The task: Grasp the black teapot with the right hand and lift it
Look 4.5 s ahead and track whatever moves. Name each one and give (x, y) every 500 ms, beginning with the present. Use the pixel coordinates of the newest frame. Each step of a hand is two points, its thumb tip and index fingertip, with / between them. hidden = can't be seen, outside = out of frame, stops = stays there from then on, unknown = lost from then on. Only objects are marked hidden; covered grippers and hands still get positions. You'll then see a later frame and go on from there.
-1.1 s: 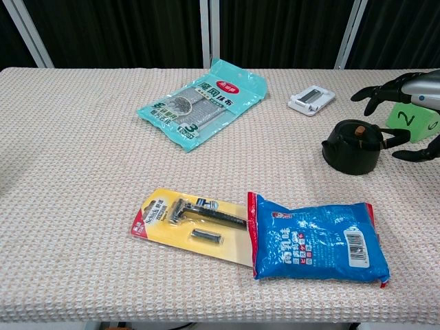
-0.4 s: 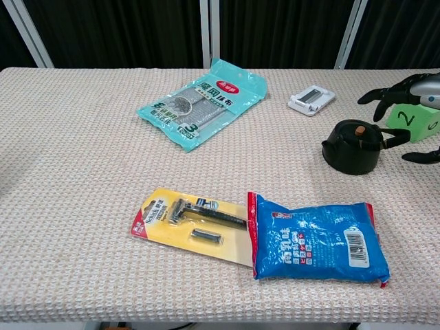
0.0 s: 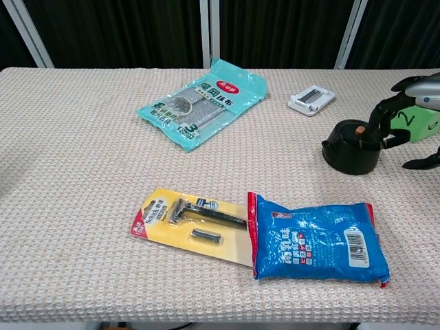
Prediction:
black teapot: (356, 146) (356, 146) (356, 146) (356, 146) (357, 147) (360, 152) (369, 156) (377, 134) (386, 115) (386, 110)
right robot hand: (403, 166)/(372, 140) (398, 166)/(382, 146) (389, 168)/(384, 149) (387, 176)/(383, 157) (388, 181)/(392, 164) (385, 179)/(405, 159) (378, 155)/(414, 127) (373, 125)/(420, 92) (367, 97)/(422, 69) (368, 74)/(421, 63)

